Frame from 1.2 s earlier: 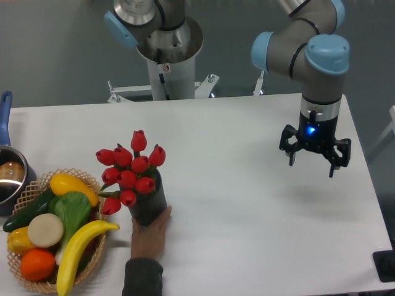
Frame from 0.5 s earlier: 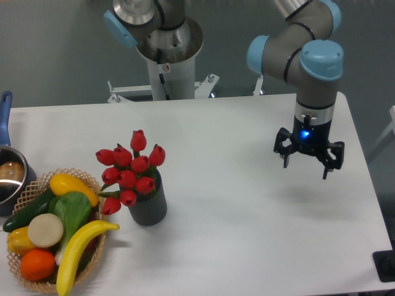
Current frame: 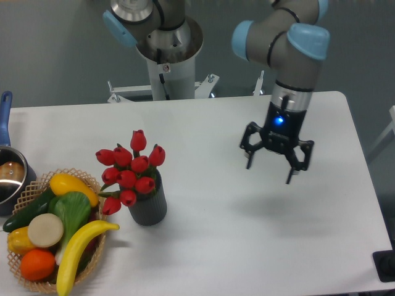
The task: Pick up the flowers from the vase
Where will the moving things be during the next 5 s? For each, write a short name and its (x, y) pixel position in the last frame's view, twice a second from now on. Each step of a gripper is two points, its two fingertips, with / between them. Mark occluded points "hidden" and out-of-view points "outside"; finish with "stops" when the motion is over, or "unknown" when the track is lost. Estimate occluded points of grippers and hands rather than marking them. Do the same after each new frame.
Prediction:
red tulip bouquet: (131, 171) (131, 171) (131, 171) (133, 174) (134, 174) (136, 162) (152, 148) (206, 148) (264, 158) (297, 181) (312, 186)
gripper: (285, 181)/(248, 167) (234, 187)/(199, 165) (171, 179)/(143, 153) (142, 189)/(123, 167) (139, 180)/(139, 180) (131, 167)/(131, 167) (149, 158)/(149, 158) (170, 143)/(170, 143) (265, 165)/(265, 165) (285, 183)/(285, 183) (311, 175)/(311, 175)

